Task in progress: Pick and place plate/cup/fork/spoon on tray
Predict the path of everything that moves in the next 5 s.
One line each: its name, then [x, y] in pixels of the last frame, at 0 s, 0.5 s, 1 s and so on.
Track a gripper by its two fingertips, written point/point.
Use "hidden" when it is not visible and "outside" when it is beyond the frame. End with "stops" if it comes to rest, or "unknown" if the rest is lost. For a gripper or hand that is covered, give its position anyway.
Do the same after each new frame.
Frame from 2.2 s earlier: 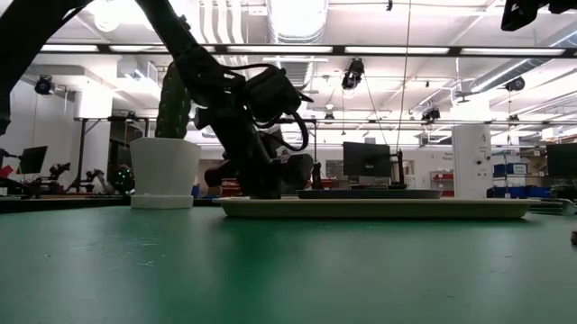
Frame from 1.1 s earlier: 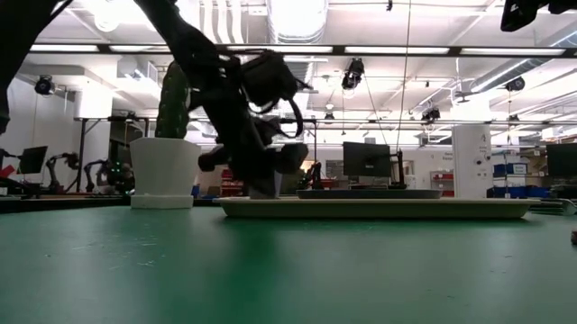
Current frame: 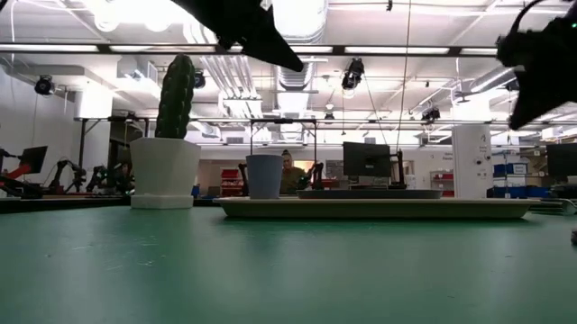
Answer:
fork with wooden handle: [559, 207] [559, 207] [559, 207] [559, 207] [559, 207] [559, 207] [559, 208] [549, 192] [513, 179] [463, 173] hidden
robot's left gripper: [301, 61]/[301, 61] [279, 20]/[279, 20] [247, 14]/[247, 14] [243, 17]/[243, 17] [243, 17]/[243, 17] stops
robot's right gripper: [514, 131]/[514, 131] [543, 164]/[543, 164] [523, 168]/[523, 168] [519, 166]/[523, 163] [527, 190]/[536, 185] [551, 207]/[558, 201] [541, 211]/[544, 210] [518, 187]/[518, 187] [467, 132]/[467, 132] [444, 119]/[444, 119] [444, 147]/[444, 147]

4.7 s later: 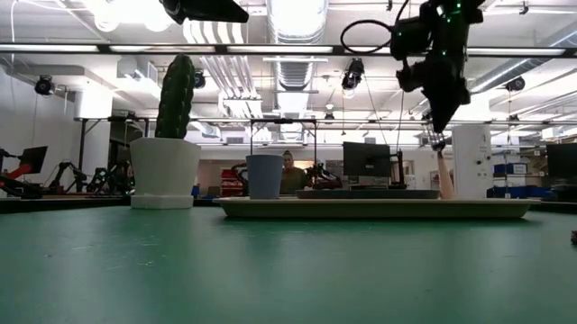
robot's right gripper: [437, 131]/[437, 131] [443, 156]/[444, 156] [437, 164]/[440, 162] [438, 174]/[441, 176] [437, 201]/[437, 201] [464, 213]/[464, 213] [458, 187]/[458, 187] [446, 151]/[446, 151] [435, 170]/[435, 170] [450, 201]/[450, 201] [444, 206]/[444, 206]

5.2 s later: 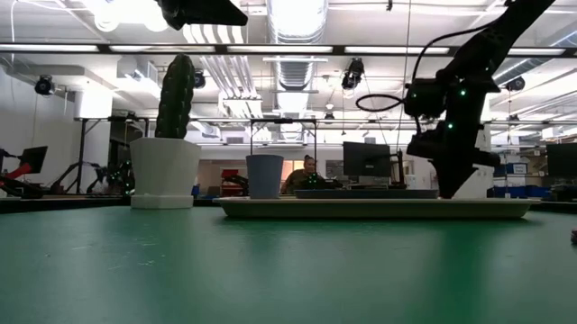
robot's left gripper: [244, 16]/[244, 16] [244, 16]/[244, 16] [244, 16]/[244, 16] [244, 16]/[244, 16] [244, 16]/[244, 16] [239, 37]/[239, 37] [229, 37]/[229, 37] [192, 31]/[192, 31] [145, 25]/[145, 25] [125, 25]/[125, 25] [122, 44]/[122, 44]
robot's right gripper: [443, 198]/[443, 198] [442, 204]/[442, 204] [440, 202]/[440, 202] [430, 201]/[430, 201] [433, 195]/[433, 195] [403, 128]/[403, 128] [401, 59]/[401, 59] [418, 72]/[418, 72] [440, 79]/[440, 79] [453, 50]/[453, 50] [464, 37]/[464, 37]

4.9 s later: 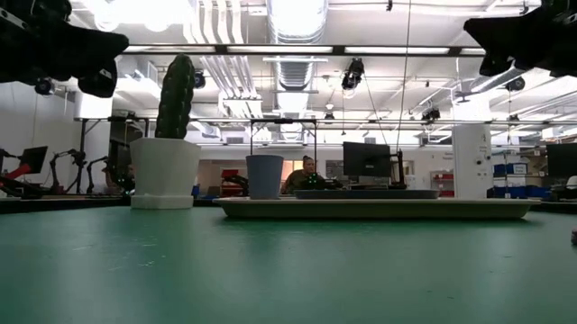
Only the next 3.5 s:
robot's left gripper: [122, 44]/[122, 44] [126, 62]/[126, 62] [129, 83]/[129, 83] [130, 104]/[130, 104] [130, 119]/[130, 119] [128, 134]/[128, 134] [126, 150]/[126, 150] [123, 166]/[123, 166]
robot's right gripper: [462, 38]/[462, 38] [462, 39]/[462, 39] [458, 49]/[458, 50] stops

